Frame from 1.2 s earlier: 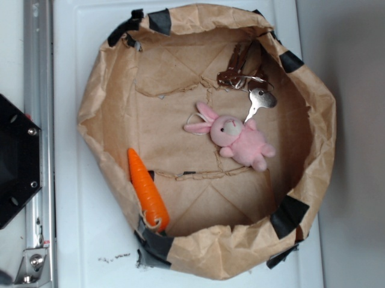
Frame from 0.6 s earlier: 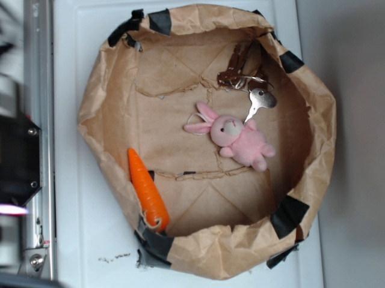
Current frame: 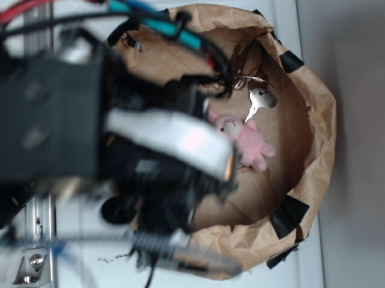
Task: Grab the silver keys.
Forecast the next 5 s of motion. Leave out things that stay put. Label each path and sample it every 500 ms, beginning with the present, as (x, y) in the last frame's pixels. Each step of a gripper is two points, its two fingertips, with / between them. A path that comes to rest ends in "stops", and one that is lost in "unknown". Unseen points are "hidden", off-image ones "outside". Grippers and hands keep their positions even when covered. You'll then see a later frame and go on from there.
pink plush bunny: (236, 138) (236, 138) (236, 138) (236, 138) (236, 138) (236, 138) (236, 138) (236, 138) (240, 136) (244, 133) (245, 135)
robot's right gripper: (187, 138)/(177, 214) (206, 87)/(199, 157) (206, 73)/(204, 139) (208, 88)/(203, 151) (208, 88)/(203, 150) (220, 88)/(216, 145) (226, 66)/(223, 124) (228, 45)/(230, 103) (240, 45)/(245, 100) (247, 44)/(253, 98) (245, 51)/(248, 105)

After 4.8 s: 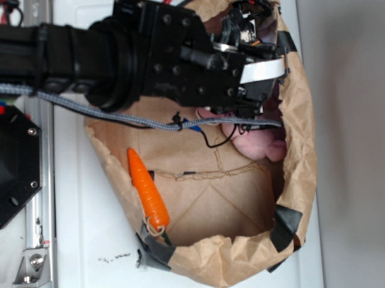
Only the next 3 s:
pink plush bunny: (247, 131) (244, 141) (245, 136) (245, 136) (244, 135) (243, 142) (243, 142)
robot's right gripper: (246, 44)/(251, 99) (247, 59)/(249, 109) (246, 73)/(247, 95) (246, 81)/(247, 95) (244, 79)/(245, 93) (206, 80)/(207, 97) (176, 87)/(175, 106)

